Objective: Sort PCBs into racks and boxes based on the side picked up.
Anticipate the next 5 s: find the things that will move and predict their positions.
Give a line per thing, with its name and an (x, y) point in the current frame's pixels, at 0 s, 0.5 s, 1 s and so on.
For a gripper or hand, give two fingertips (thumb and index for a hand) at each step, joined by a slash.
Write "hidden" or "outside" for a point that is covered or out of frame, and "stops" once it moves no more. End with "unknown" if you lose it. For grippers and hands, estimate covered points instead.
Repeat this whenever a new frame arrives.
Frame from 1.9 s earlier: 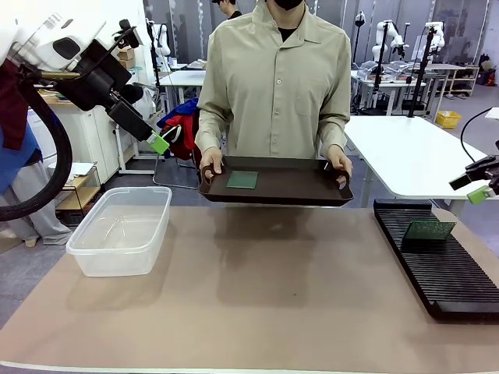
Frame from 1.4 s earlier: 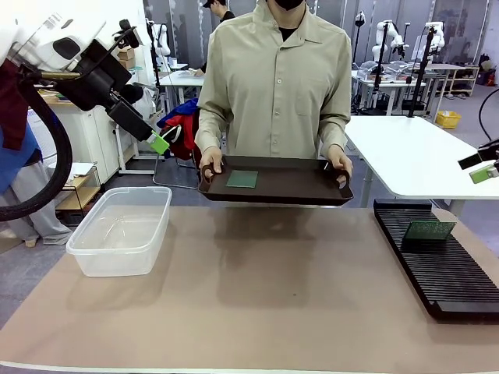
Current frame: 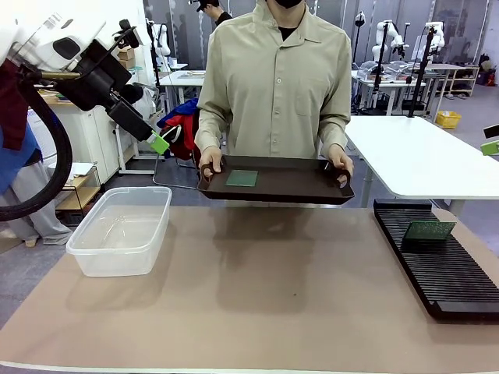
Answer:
green circuit board: (242, 178) (240, 175) (239, 173) (236, 172) (233, 173) (241, 166) (244, 131) (216, 108) (188, 121) (179, 134) (182, 134)
dark brown tray: (275, 179) (275, 177) (274, 175) (271, 173) (269, 173) (270, 172) (271, 171) (269, 168) (263, 166) (258, 166) (264, 168)
hand on the left: (218, 170)/(207, 175) (216, 168)/(206, 173) (214, 167)/(205, 172) (234, 161)/(210, 170) (247, 164)/(214, 173) (247, 161)/(227, 163) (237, 125)/(237, 133) (204, 107)/(215, 116) (186, 118)/(180, 122) (180, 127)/(161, 129) (183, 126)/(164, 129)
hand on the right: (338, 166)/(343, 180) (334, 168)/(341, 179) (330, 170)/(339, 178) (324, 171)/(335, 177) (322, 169)/(333, 174) (323, 169)/(334, 174) (324, 170)/(336, 175) (322, 167)/(334, 173) (316, 165)/(327, 171) (307, 163)/(318, 168) (312, 165)/(325, 171)
robot's left gripper: (164, 148)/(152, 134) (164, 148)/(152, 134) (164, 148)/(152, 134) (164, 148)/(152, 134) (164, 148)/(152, 134) (164, 148)/(152, 134) (164, 148)/(152, 134) (164, 148)/(152, 134) (164, 148)/(152, 134) (164, 148)/(152, 134) (162, 121)/(153, 120)

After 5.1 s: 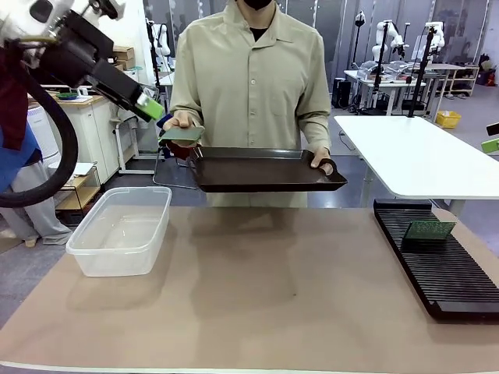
green circuit board: (182, 134) (200, 137) (201, 136) (202, 135) (203, 133) (200, 133) (199, 132) (198, 132) (196, 132) stops
hand on the left: (184, 125)/(165, 129) (202, 128)/(183, 131) (203, 127)/(184, 130) (204, 126)/(185, 129) (205, 125)/(186, 128) (202, 123)/(184, 126) (201, 123)/(183, 126) stops
hand on the right: (313, 165)/(327, 172) (324, 170)/(336, 177) stops
robot's left gripper: (159, 109)/(151, 113) (149, 90)/(142, 113) (151, 101)/(147, 129) (152, 100)/(147, 128) (152, 77)/(153, 117) (158, 80)/(159, 119) (161, 83)/(162, 122) (174, 94)/(173, 131) (183, 103)/(181, 136) (190, 114)/(188, 135) (190, 124)/(190, 126)

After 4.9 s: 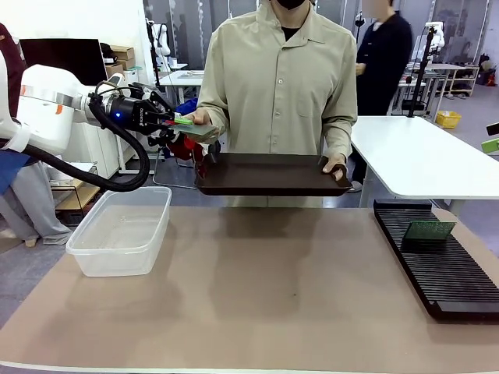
green circuit board: (193, 129) (193, 130) (192, 130) (192, 130) (192, 130) (191, 131) (188, 132) (185, 133) (165, 136) (145, 150) (134, 172)
dark brown tray: (271, 174) (272, 175) (272, 175) (272, 175) (271, 174) (270, 173) (275, 173) (280, 174) (282, 174) (280, 173) (277, 174)
hand on the left: (199, 122)/(181, 123) (199, 123)/(181, 122) (199, 124)/(181, 122) (199, 124)/(181, 122) (202, 140)/(188, 142) (208, 165)/(200, 171) (213, 165)/(206, 171) (218, 165)/(211, 171) stops
hand on the right: (326, 171)/(338, 178) (326, 171)/(338, 178) (326, 171)/(338, 178) (326, 171)/(338, 179) (324, 171)/(336, 178) (324, 171)/(336, 177) (331, 171)/(341, 178) (337, 171)/(346, 180) (341, 169)/(348, 180) stops
robot's left gripper: (191, 122)/(190, 128) (190, 127)/(190, 128) (189, 128)/(189, 128) (189, 128)/(189, 129) (189, 128)/(189, 129) (189, 128)/(189, 129) (189, 128)/(189, 129) (189, 128)/(189, 129) (160, 134)/(160, 135) (138, 147)/(137, 147) (126, 177)/(125, 178)

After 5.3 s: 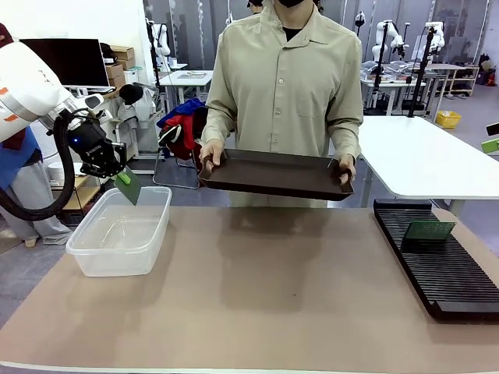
green circuit board: (127, 185) (126, 185) (123, 196) (132, 216) (138, 228) (139, 229) (139, 230) (136, 234) (138, 241) stops
robot's left gripper: (126, 182)/(126, 182) (125, 182)/(124, 182) (122, 192)/(121, 192) (132, 214)/(131, 214) (137, 226)/(137, 226) (138, 226)/(137, 226) (139, 228)/(135, 229) (141, 223)/(123, 228) (138, 211)/(111, 217) (132, 203)/(103, 204) (132, 205)/(103, 206)

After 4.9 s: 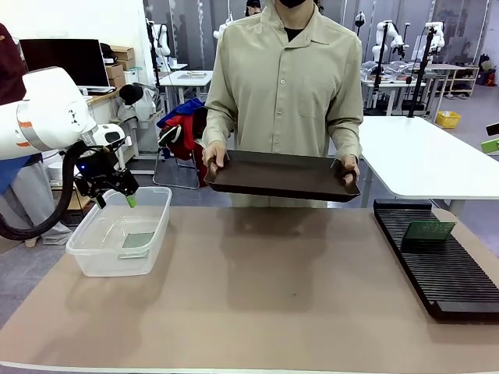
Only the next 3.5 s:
robot's left gripper: (131, 205)/(103, 206) (131, 203)/(103, 203) (119, 184)/(99, 176) (110, 161)/(100, 151) (106, 154)/(98, 142) (106, 140)/(95, 124) (109, 139)/(102, 122) (107, 139)/(103, 122)

